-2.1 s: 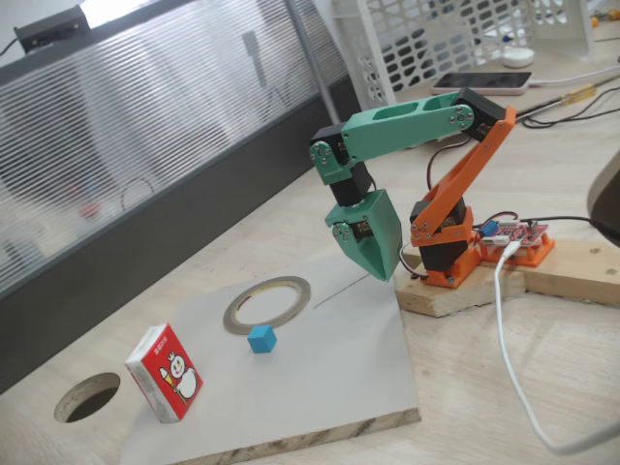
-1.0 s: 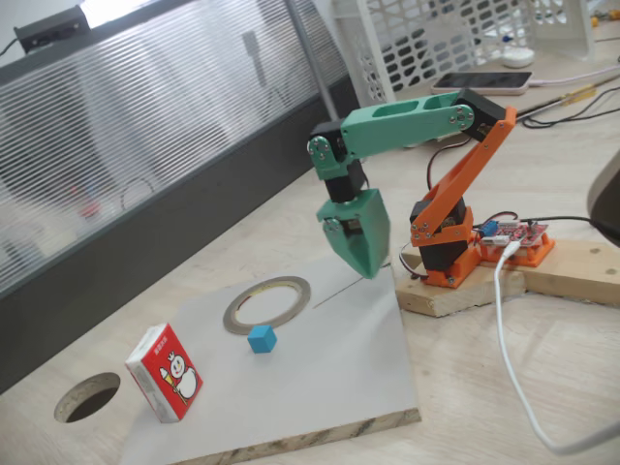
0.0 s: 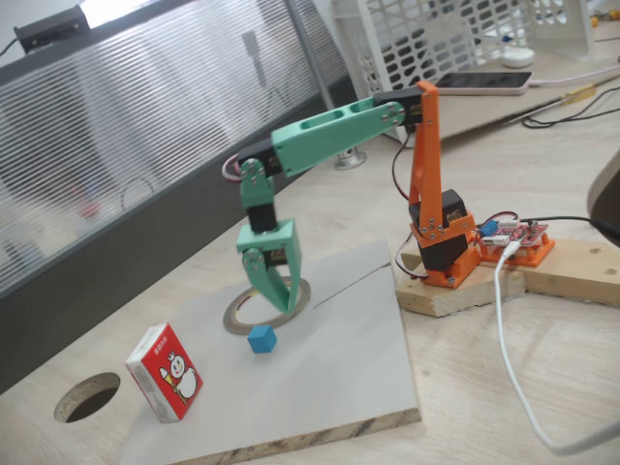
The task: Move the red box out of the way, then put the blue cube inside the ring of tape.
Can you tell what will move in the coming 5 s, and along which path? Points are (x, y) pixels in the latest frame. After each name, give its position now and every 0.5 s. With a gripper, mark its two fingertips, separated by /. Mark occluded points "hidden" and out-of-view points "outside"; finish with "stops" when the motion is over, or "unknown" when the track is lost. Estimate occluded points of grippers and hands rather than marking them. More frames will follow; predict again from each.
red box: (165, 373) (165, 373) (165, 373) (165, 373) (165, 373) (164, 373) (159, 374) (126, 395) (101, 418) stops
green gripper: (287, 312)/(292, 311) (263, 342)/(268, 341) (239, 366)/(244, 366) (218, 375)/(223, 375) (213, 395)/(218, 394) (213, 401)/(217, 400) (186, 393)/(190, 392) (172, 390)/(177, 389) (176, 384)/(180, 383) (199, 359)/(203, 358) (231, 313)/(235, 312)

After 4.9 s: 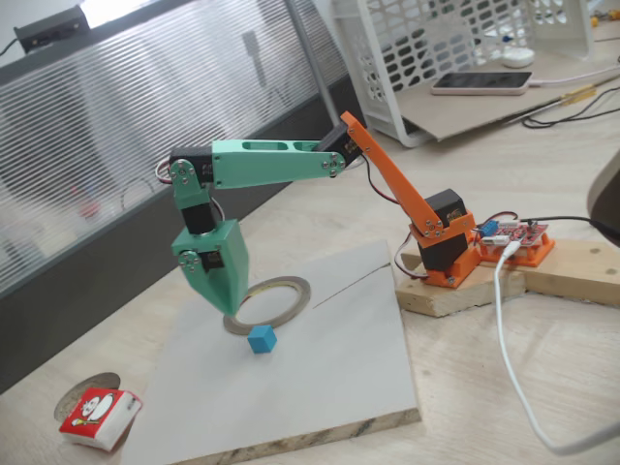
green gripper: (231, 316)/(234, 315) (235, 304)/(239, 303) (239, 292)/(243, 291) (241, 303)/(245, 303) (244, 315)/(248, 314) (241, 320)/(253, 316) (237, 323)/(259, 315) (232, 325)/(265, 314) (257, 337)/(289, 321) (243, 333)/(277, 320) (227, 330)/(261, 318)

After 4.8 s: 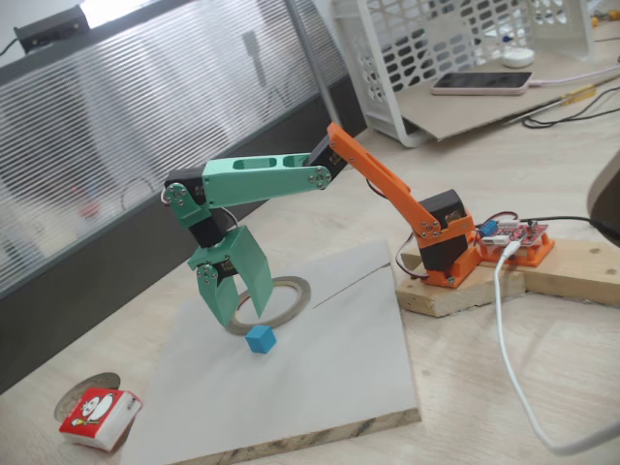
green gripper: (225, 327)/(260, 316) (230, 334)/(264, 322) (236, 341)/(268, 328) (241, 348)/(272, 334) stops

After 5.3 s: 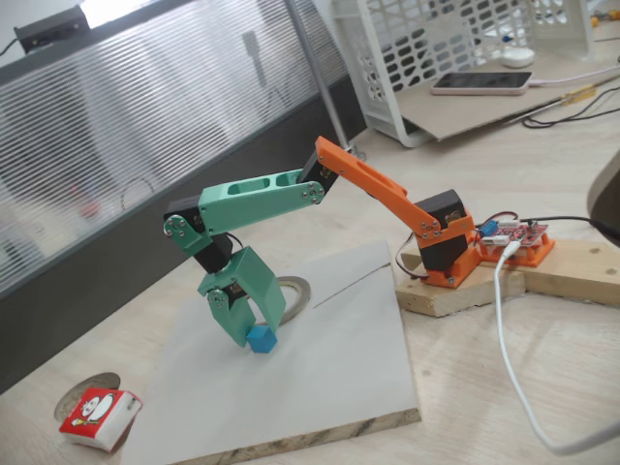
blue cube: (262, 339) (262, 339) (262, 339) (263, 338) (265, 335) (268, 331) (237, 261) (247, 274) (255, 287) (257, 290) (266, 305)
green gripper: (243, 347)/(274, 333) (243, 346)/(274, 332) (245, 349)/(276, 335) (250, 354)/(280, 339) (257, 353)/(282, 340) (264, 347)/(284, 339) (227, 275)/(245, 275) (237, 286)/(254, 285) (247, 299)/(263, 298) (249, 303)/(265, 301) (261, 319)/(274, 316)

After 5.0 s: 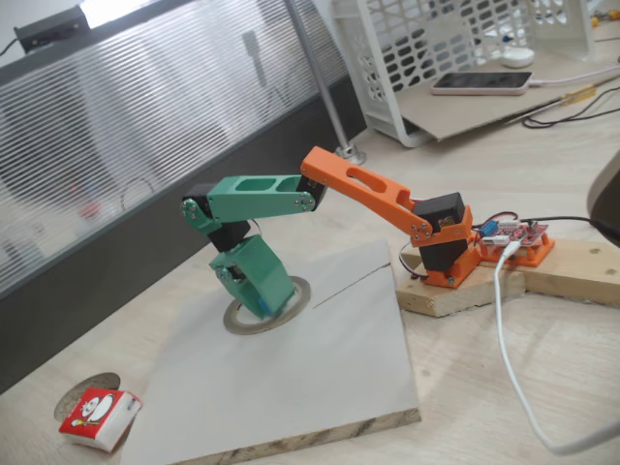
green gripper: (261, 319)/(274, 316) (243, 304)/(258, 302) (225, 290)/(242, 289) (216, 266)/(233, 266) (229, 237)/(244, 238) (302, 246)/(309, 245) (372, 254)/(377, 253) (389, 273)/(393, 272) (378, 291)/(382, 291) (373, 300)/(377, 300) (378, 298)/(382, 297)

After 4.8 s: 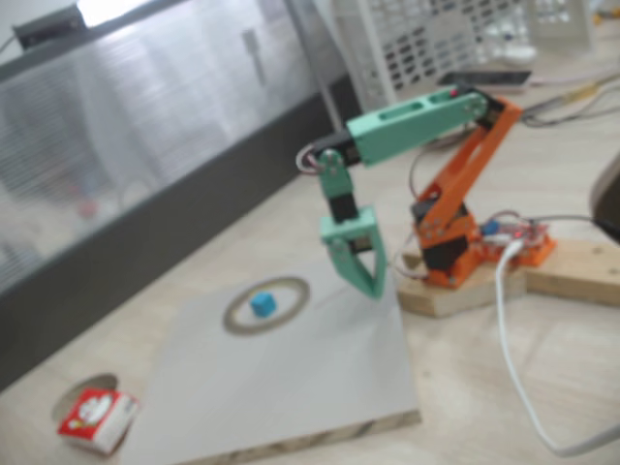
green gripper: (375, 298)/(380, 297) (382, 298)/(387, 297) (382, 298)/(387, 297) (383, 298)/(387, 297) (384, 298)/(387, 297) (384, 298)/(387, 297) (389, 301)/(393, 299) (396, 300)/(400, 298) (394, 290)/(399, 289) (393, 280)/(397, 279) (392, 278)/(397, 277)

